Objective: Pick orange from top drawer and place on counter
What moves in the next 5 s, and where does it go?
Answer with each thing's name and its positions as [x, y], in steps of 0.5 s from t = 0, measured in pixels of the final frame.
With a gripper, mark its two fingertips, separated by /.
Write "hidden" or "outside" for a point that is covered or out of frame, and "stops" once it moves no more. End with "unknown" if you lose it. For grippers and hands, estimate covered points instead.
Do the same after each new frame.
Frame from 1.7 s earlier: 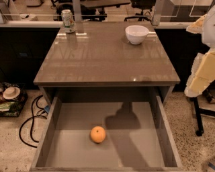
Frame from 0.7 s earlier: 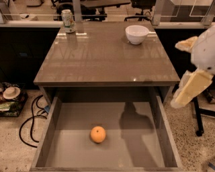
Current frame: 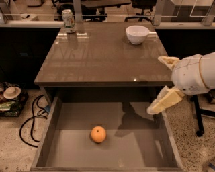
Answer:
robot gripper: [158, 58]/[149, 112] [148, 67]/[138, 117] [142, 73]/[132, 121] [136, 81]/[127, 127] [127, 93]/[118, 136] [118, 102]/[110, 144] [112, 106]/[105, 147] [106, 109]/[101, 150] [100, 114]/[97, 148] [95, 121]/[93, 144] [92, 123]/[91, 142]

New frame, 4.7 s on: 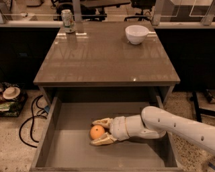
orange: [98, 133] [97, 132] [97, 132] [96, 128] [96, 118] [102, 115] [113, 104] [124, 87] [129, 63] [126, 52] [123, 49]
robot gripper: [93, 123]/[91, 143] [92, 123]/[91, 142] [92, 123]/[91, 141] [92, 120]/[90, 136] [92, 110]/[89, 125] [99, 105]/[92, 122] [110, 94]/[101, 111] [122, 77]/[113, 93] [127, 55]/[117, 69] [125, 45]/[115, 57] [123, 42]/[113, 54]

